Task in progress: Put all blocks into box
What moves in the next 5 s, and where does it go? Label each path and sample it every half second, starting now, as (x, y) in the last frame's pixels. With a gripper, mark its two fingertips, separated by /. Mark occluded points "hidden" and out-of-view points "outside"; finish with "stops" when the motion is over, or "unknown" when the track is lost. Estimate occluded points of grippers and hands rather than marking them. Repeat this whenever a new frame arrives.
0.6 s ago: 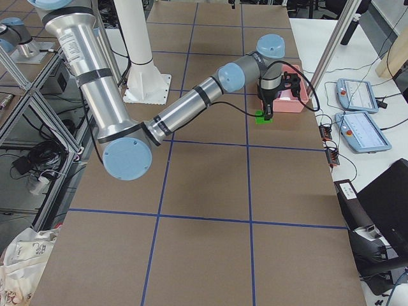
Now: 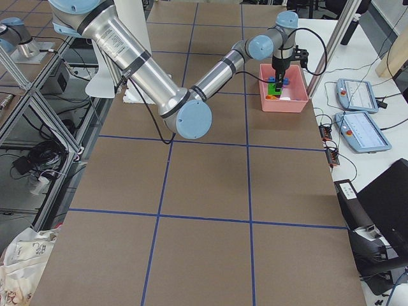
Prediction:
green block: (274, 89) (277, 89) (280, 89) (286, 93) (292, 99) (295, 102) hidden hidden (295, 102) stops
robot's right gripper: (278, 86)/(278, 91) (285, 81)/(285, 85) (284, 85)/(284, 89) (283, 84)/(282, 93) (281, 85)/(283, 96) (281, 112)/(287, 126) (274, 150)/(281, 169) (253, 175)/(257, 196) (223, 203)/(224, 227) (210, 203)/(208, 228) (208, 203)/(207, 227)

